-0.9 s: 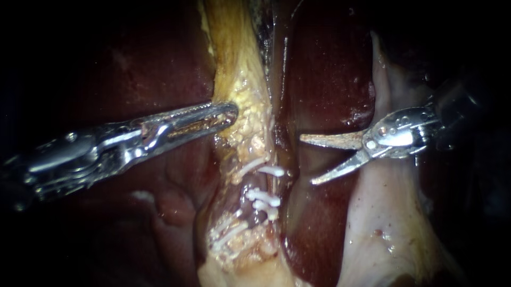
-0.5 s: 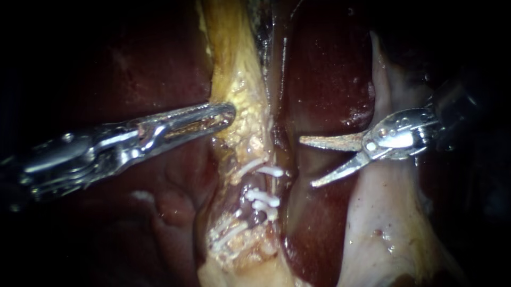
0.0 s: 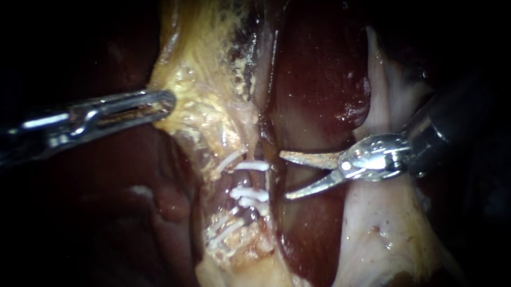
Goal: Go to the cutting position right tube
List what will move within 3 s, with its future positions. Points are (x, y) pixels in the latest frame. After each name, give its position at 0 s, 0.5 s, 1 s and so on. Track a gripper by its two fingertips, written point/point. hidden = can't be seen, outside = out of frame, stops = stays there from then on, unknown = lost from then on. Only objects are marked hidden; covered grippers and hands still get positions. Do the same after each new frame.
yellow gallbladder: (207, 72) (192, 72) (186, 72) stops
left gripper: (174, 99)/(173, 107) (154, 96)/(153, 105) (146, 96)/(144, 104) stops
right gripper: (279, 154)/(286, 197) (265, 170)/(269, 206) (248, 174)/(249, 206) (240, 175)/(236, 202) (237, 177)/(228, 200) (234, 178)/(223, 199) (232, 179)/(219, 199)

